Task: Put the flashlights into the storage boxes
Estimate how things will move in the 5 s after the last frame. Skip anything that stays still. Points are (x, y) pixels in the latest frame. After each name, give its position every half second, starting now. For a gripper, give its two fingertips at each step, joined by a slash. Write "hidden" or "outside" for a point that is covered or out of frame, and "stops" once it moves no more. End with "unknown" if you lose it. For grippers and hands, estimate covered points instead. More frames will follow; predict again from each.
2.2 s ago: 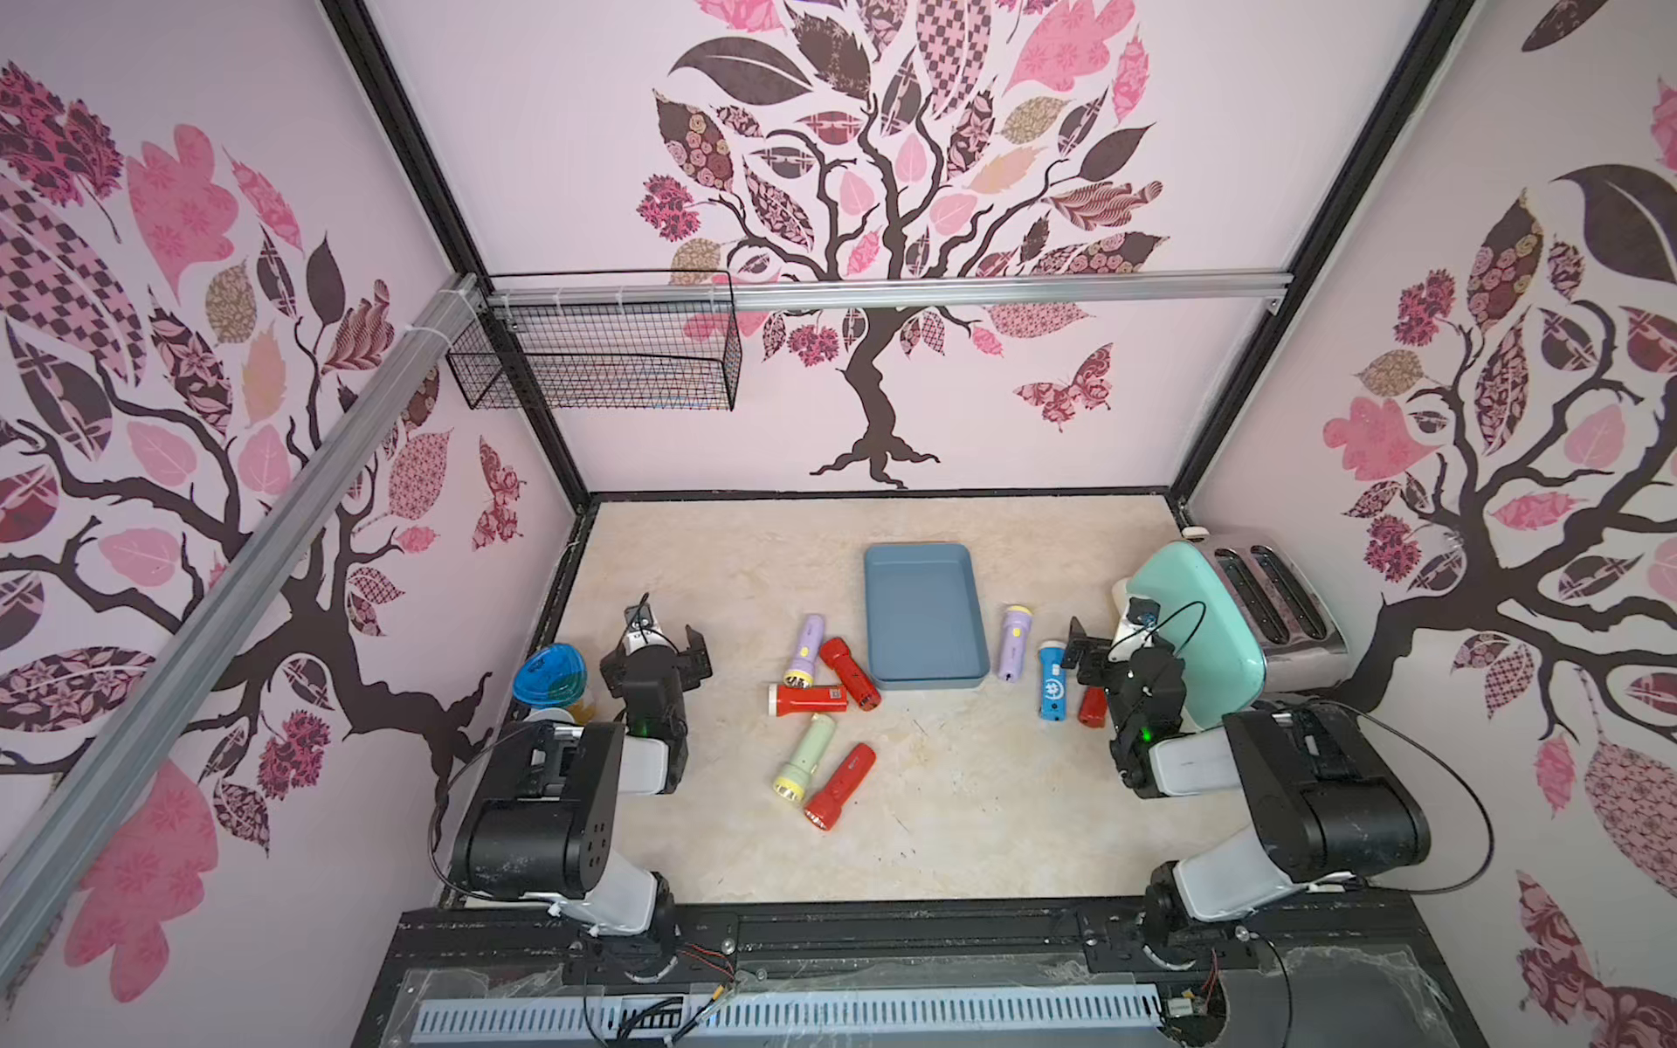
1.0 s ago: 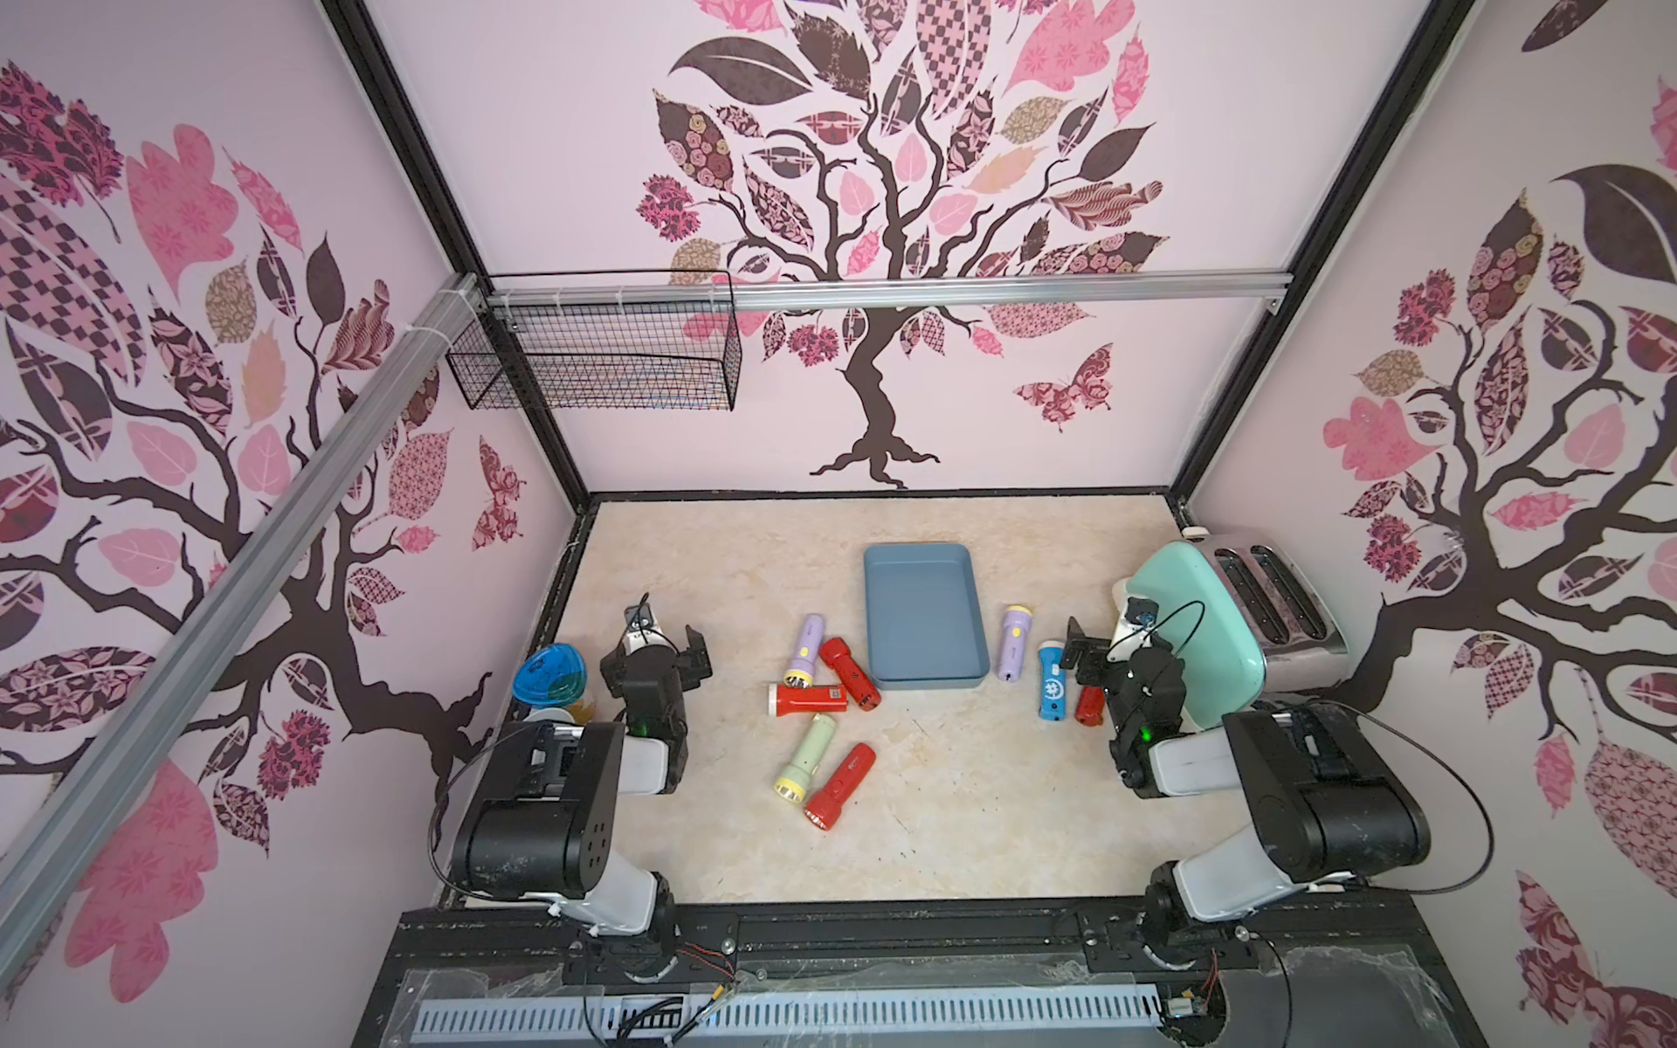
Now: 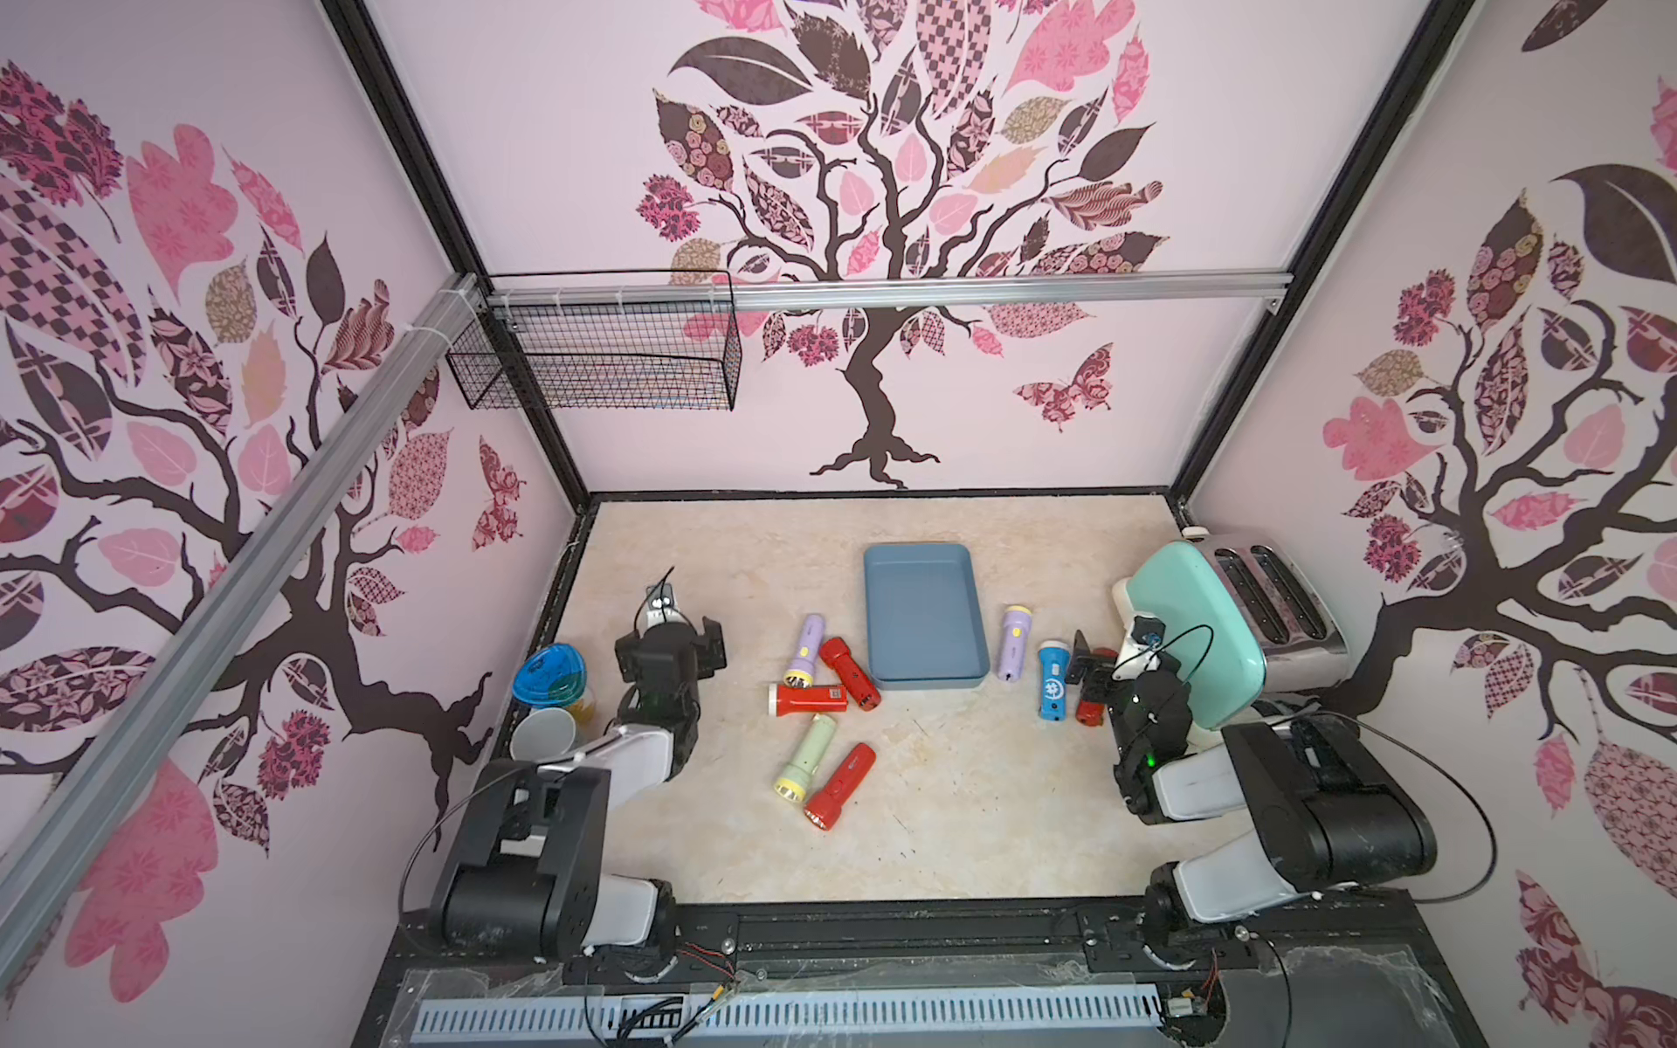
purple flashlight: (1014, 642) (1014, 642) (1014, 642) (1014, 642) (1014, 642) (1016, 643) (1019, 645) (1004, 625) (946, 577) (896, 587) (884, 586)
robot's left gripper: (640, 629)/(702, 619) (754, 622)/(817, 624) (728, 671)/(789, 669) (686, 671)/(747, 652) (690, 680)/(749, 659) (688, 691)/(745, 665) (688, 694)/(745, 667) (680, 697)/(732, 669) stops
robot's right gripper: (1076, 633)/(1141, 640) (1144, 570)/(1196, 614) (1039, 618)/(1096, 642) (1016, 637)/(1049, 653) (1011, 628)/(1043, 646) (1007, 637)/(1030, 649) (1006, 641)/(1028, 653) (1015, 641)/(1037, 651) (927, 570)/(948, 575) (881, 590)/(901, 594) (866, 577)/(893, 584)

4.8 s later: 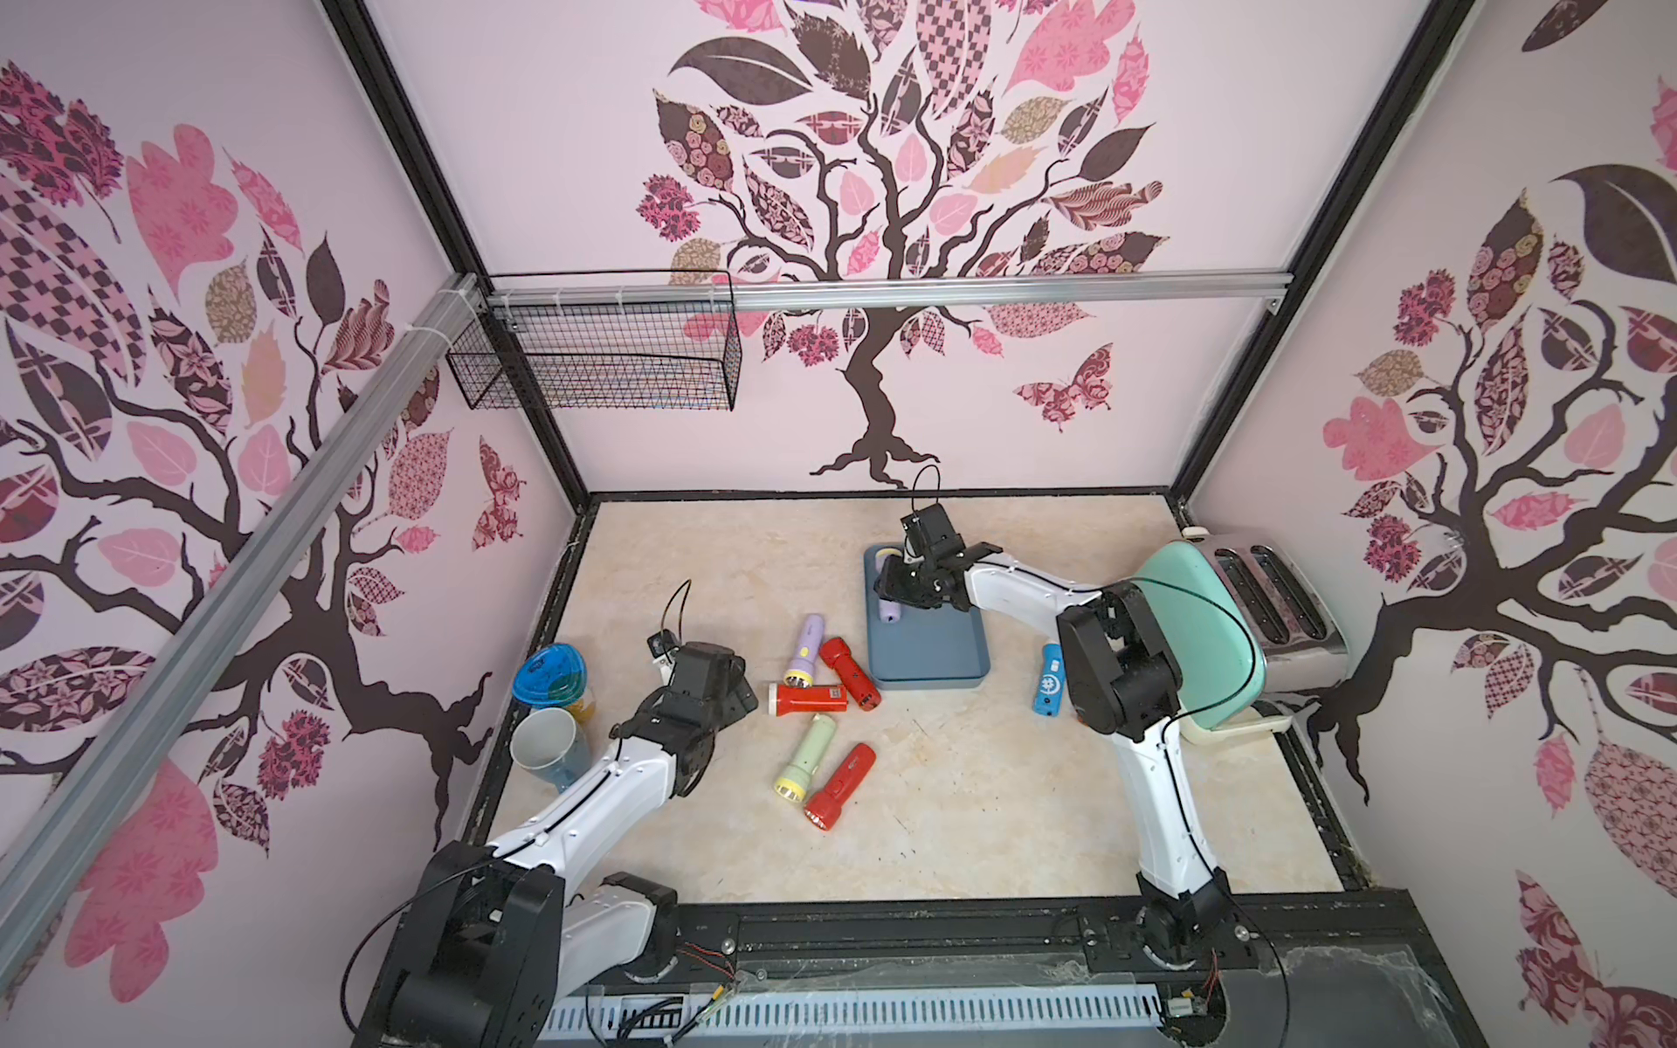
blue flashlight: (1053, 679) (1053, 679) (1053, 679) (1049, 678) (1033, 668) (990, 627) (930, 586) (908, 583) stops
robot's left gripper: (685, 708)/(737, 681) (693, 703)/(748, 676) (718, 693)/(769, 672) (713, 706)/(765, 683) (708, 709)/(762, 686) (695, 702)/(748, 676) (699, 711)/(752, 686) (702, 709)/(755, 684) (701, 711)/(754, 686) (730, 711)/(775, 697) (764, 761)/(802, 759)
robot's right gripper: (873, 585)/(894, 590) (880, 583)/(920, 589) (1021, 634)/(1074, 645) (1027, 678)/(1063, 687) (1027, 683)/(1053, 690) (975, 624)/(998, 628) (914, 593)/(934, 598) (893, 589)/(913, 595) (887, 588)/(914, 596) (944, 630)/(982, 632) (1013, 678)/(1061, 683)

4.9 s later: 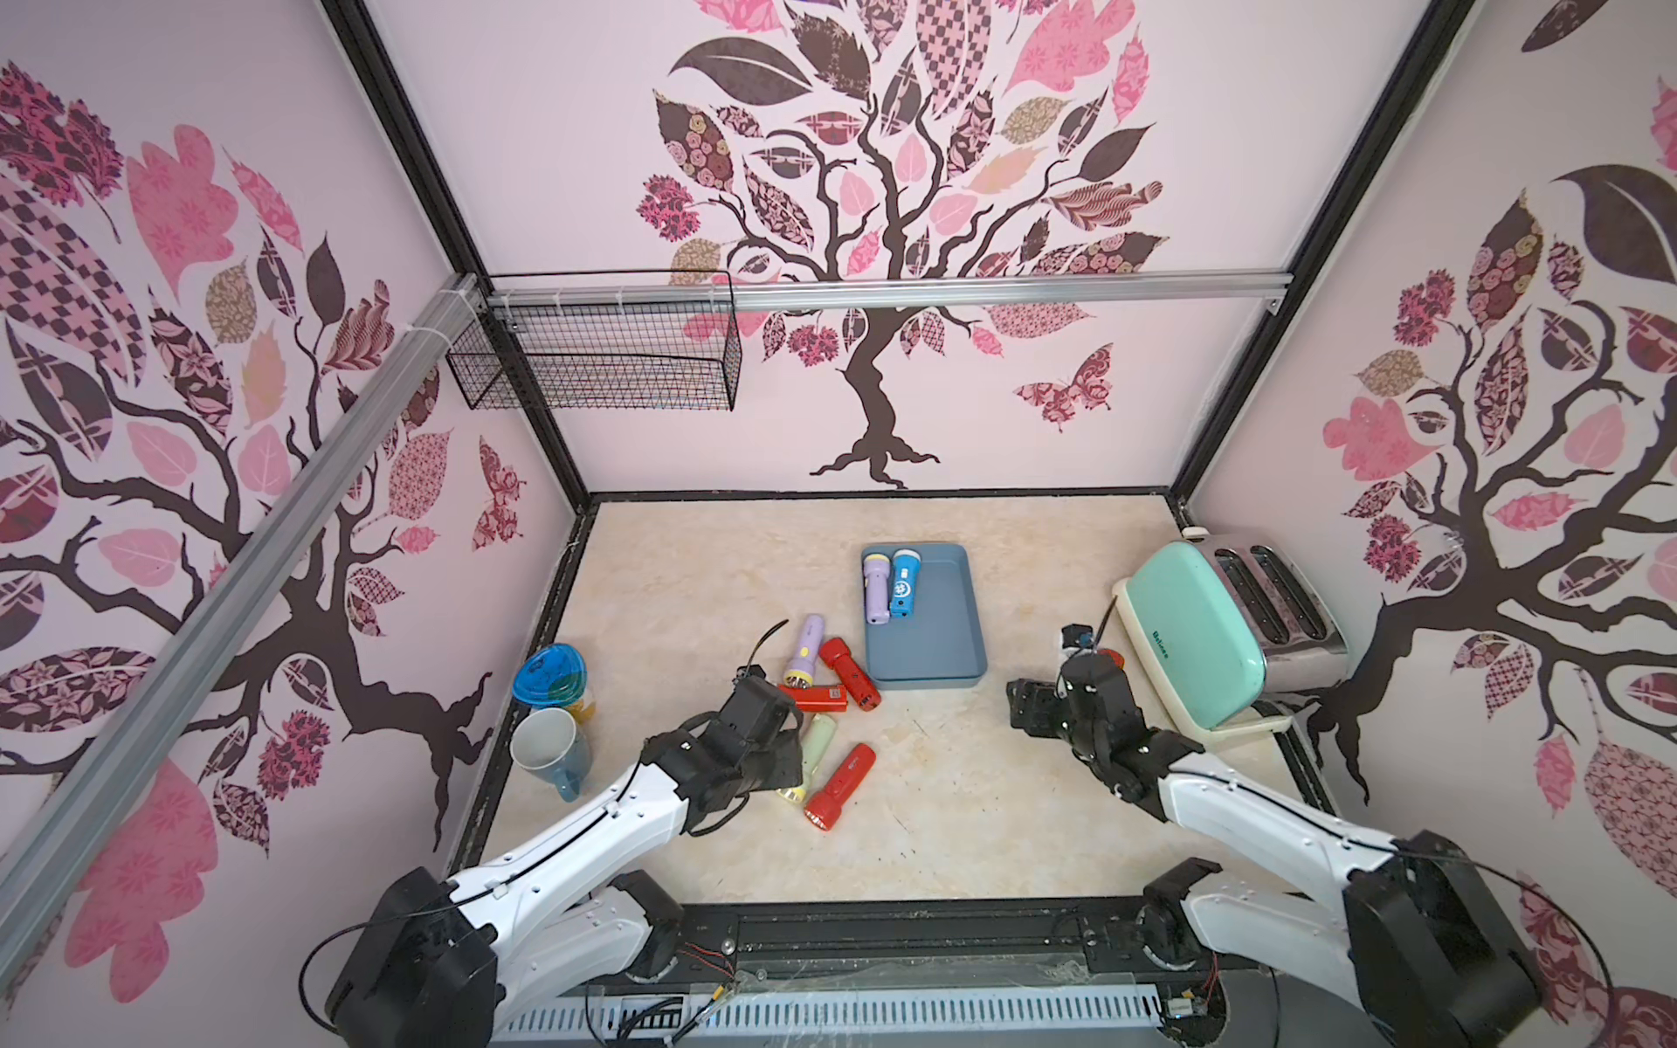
pale green flashlight: (804, 757) (804, 757) (804, 757) (806, 757) (814, 711) (897, 598) (934, 577) (933, 584) (932, 587) (954, 592) (956, 592)
robot's left gripper: (763, 757)/(800, 755) (778, 765)/(815, 764) (785, 758)/(819, 758) (794, 736)/(818, 737) (800, 700)/(822, 701) (892, 560)/(912, 559) (921, 553)/(940, 555) (920, 570)/(938, 573) (916, 558)/(934, 560) (907, 552)/(932, 553) (792, 617)/(824, 613)
robot's right gripper: (1007, 686)/(1053, 690) (1024, 665)/(1072, 674) (1051, 678)/(1097, 692) (1044, 702)/(1092, 715) stops

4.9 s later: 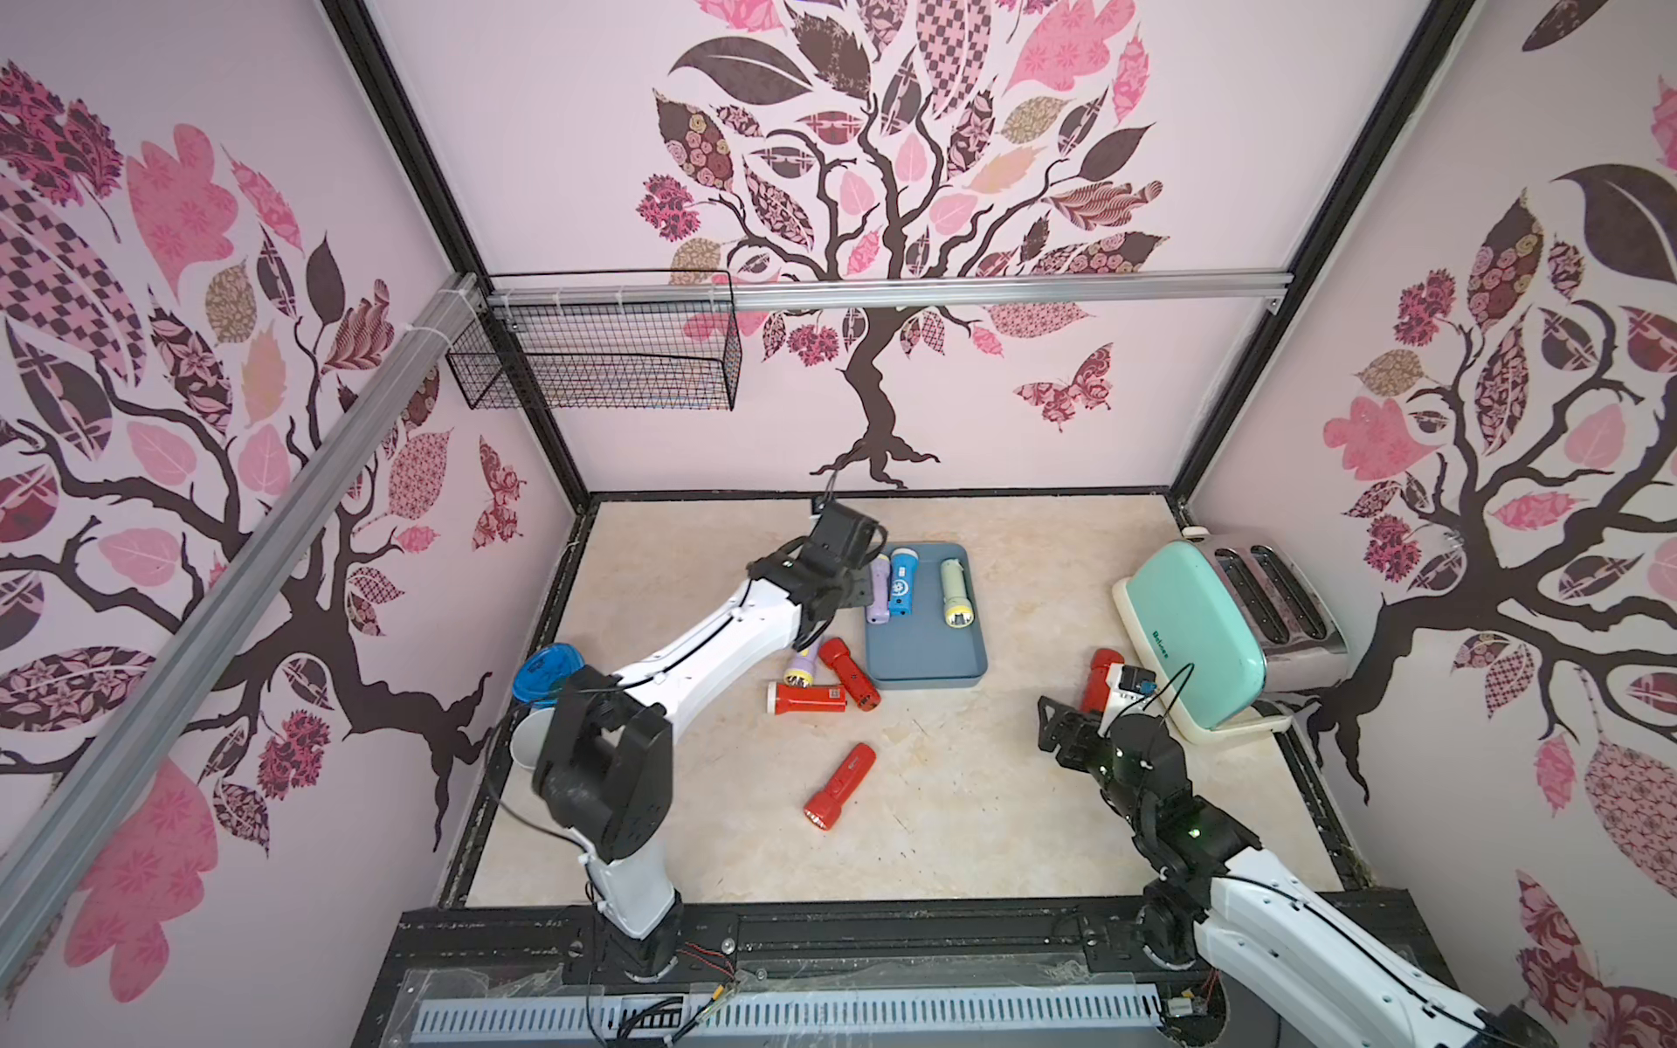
red flashlight: (1100, 686) (1100, 686) (1100, 686) hidden hidden hidden (1077, 675) (1069, 677) (1081, 682) (1048, 666) (1001, 649)
robot's left gripper: (827, 577)/(858, 575) (754, 696)/(788, 695) (711, 724)/(753, 722) stops
robot's right gripper: (1040, 701)/(1089, 713) (1053, 678)/(1109, 698) (1070, 652)/(1128, 684) (1066, 672)/(1113, 699) (1062, 688)/(1097, 710) (1062, 694)/(1090, 710) (1045, 679)/(1067, 688) (1017, 653)/(1052, 664) (1067, 660)/(1110, 680) (1078, 677)/(1116, 699) (1053, 670)/(1091, 690)

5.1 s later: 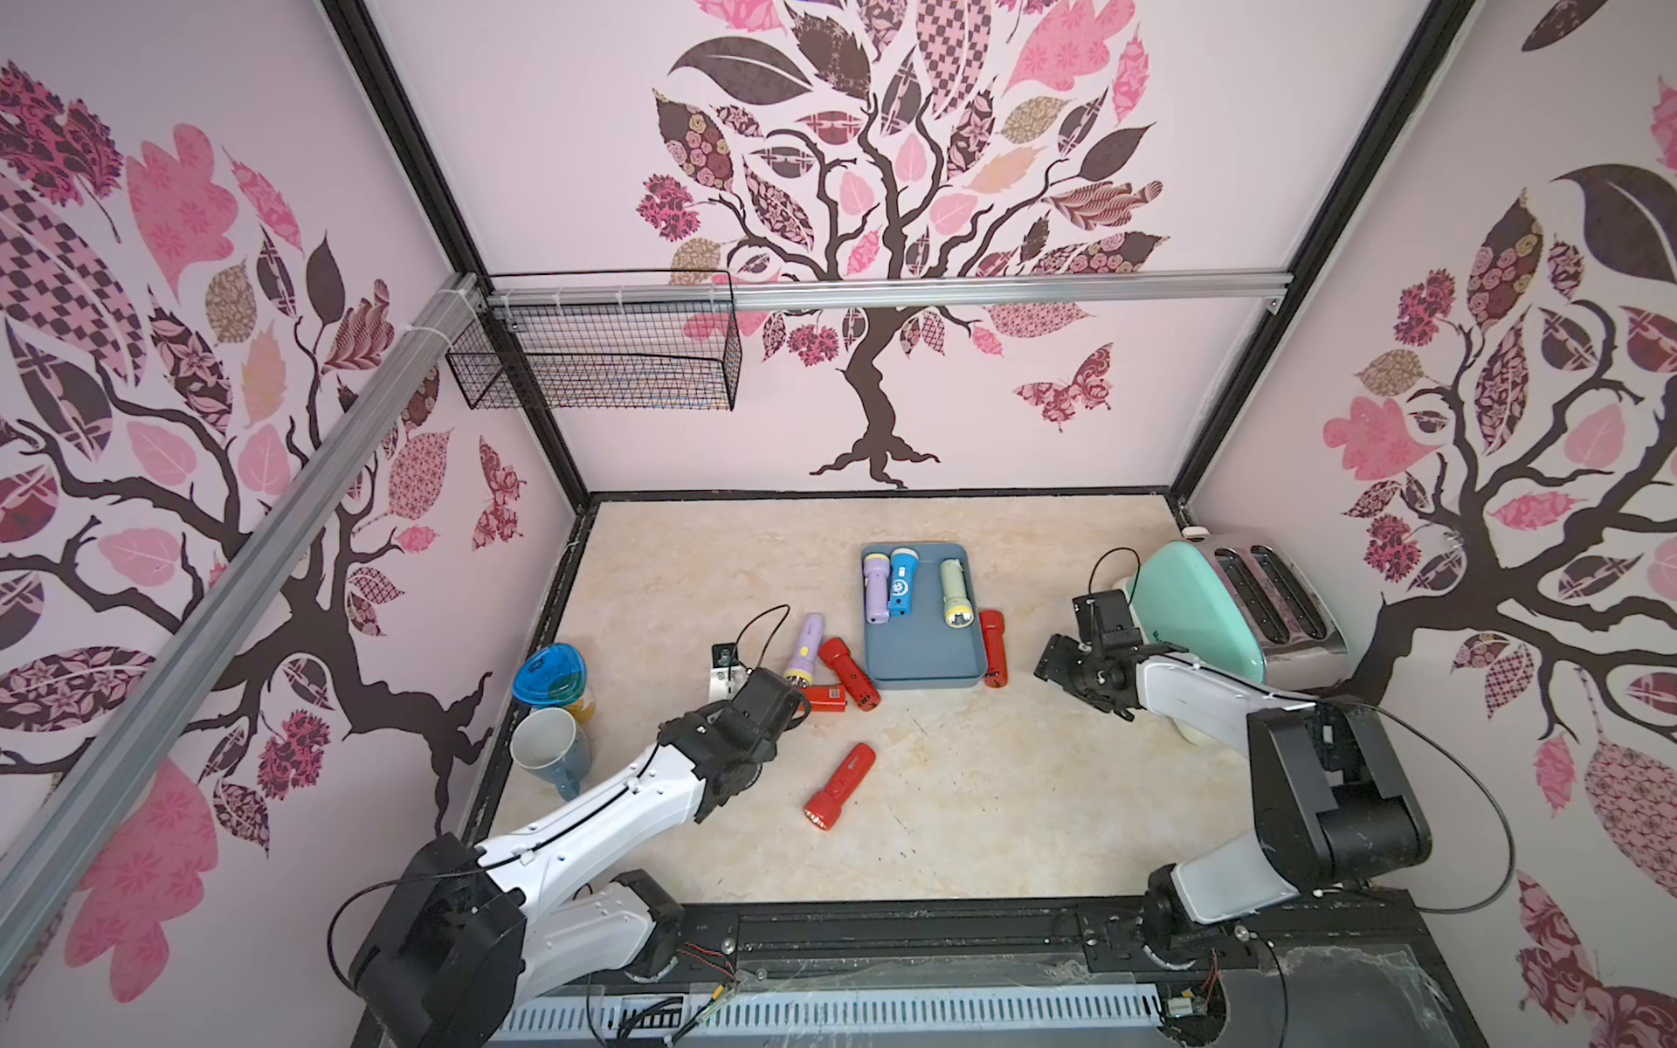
red flashlight: (993, 647) (1001, 647) (1009, 647) (1019, 654) (1020, 645) (964, 613) (927, 588) stops
robot's left gripper: (708, 724)/(754, 719) (708, 723)/(753, 718) (707, 723)/(753, 718) (705, 722)/(751, 717) (703, 723)/(749, 717) (701, 725)/(747, 719) (700, 724)/(746, 717) (700, 725)/(746, 718) (695, 730)/(741, 723) (764, 765)/(804, 762) (807, 787)/(837, 789)
robot's right gripper: (1040, 663)/(1080, 685) (990, 637)/(1021, 653) (998, 643)/(1027, 656) (1002, 627)/(1030, 638) (1008, 627)/(1033, 637) (942, 578)/(967, 585) (914, 563)/(938, 567) (910, 558)/(947, 564) (978, 628)/(1032, 633) (1032, 717)/(1087, 730) (1023, 707)/(1083, 722)

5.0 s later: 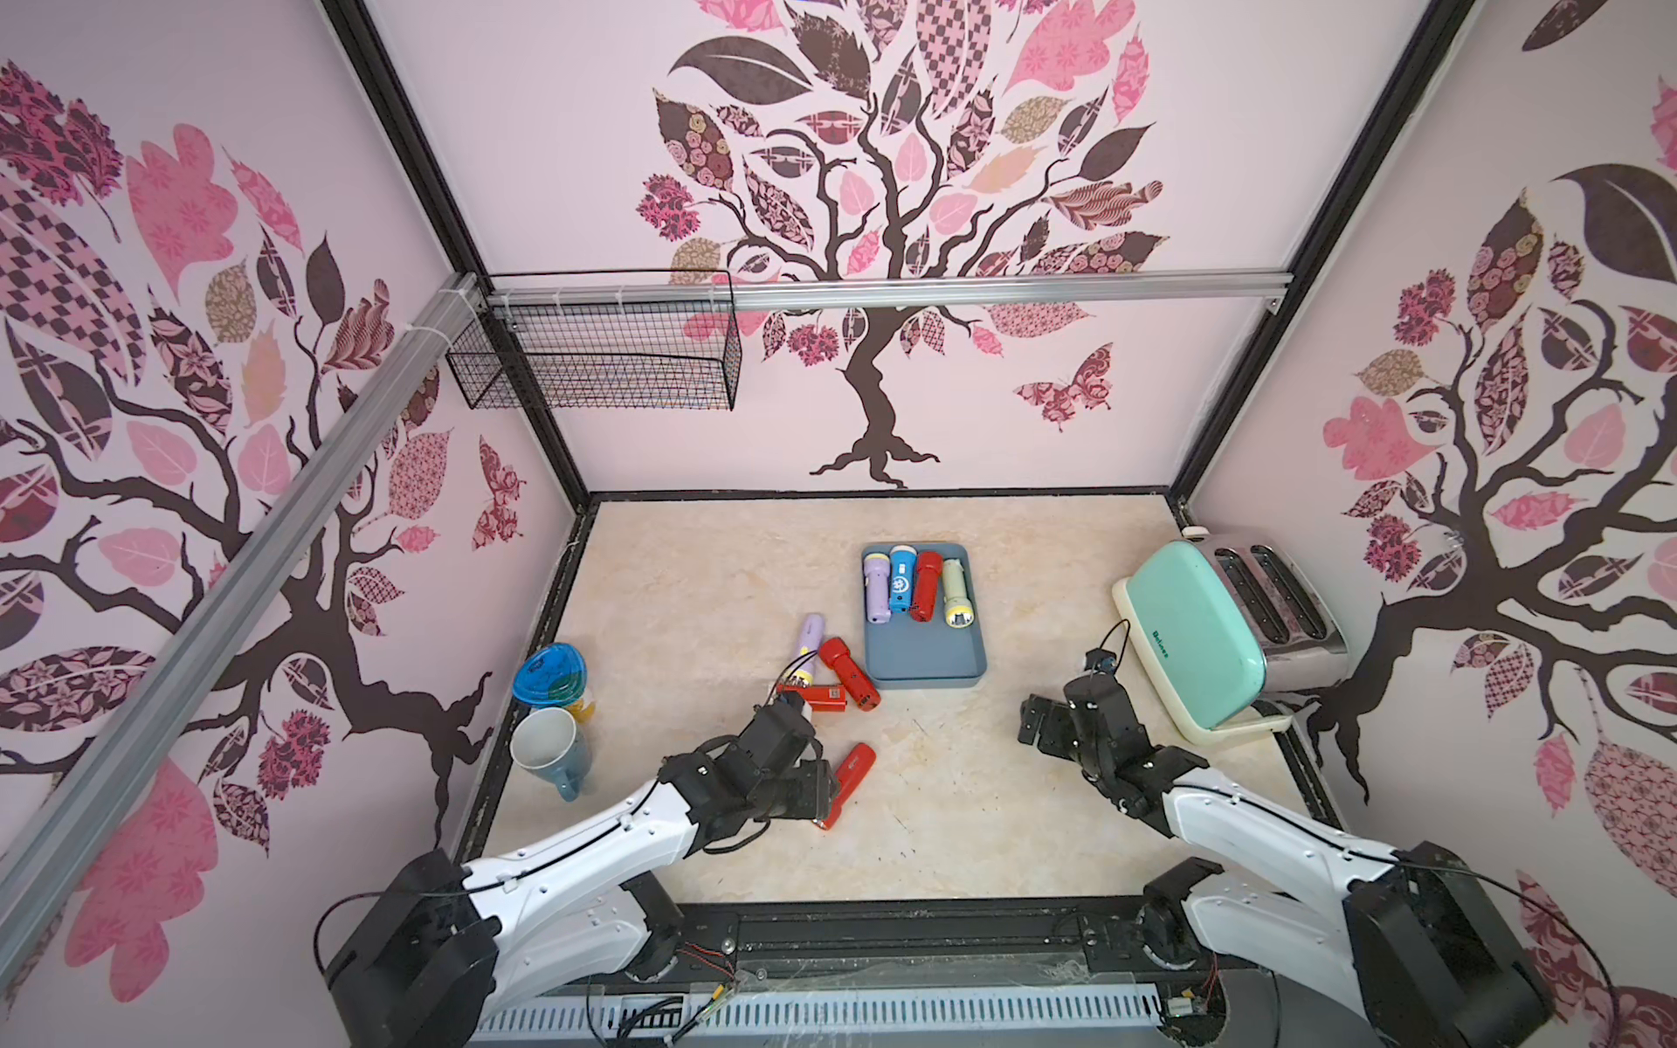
red flashlight: (838, 786) (838, 786) hidden hidden hidden hidden hidden (894, 647) stops
robot's left gripper: (807, 787)/(837, 789) (835, 796)/(861, 801) (817, 785)/(844, 788) (873, 681)/(900, 682) (904, 657)/(929, 660) (883, 655)/(907, 656) (881, 657)/(910, 658) (845, 631)/(886, 628) (784, 674)/(816, 659) (815, 688)/(845, 675) (819, 680)/(849, 667)

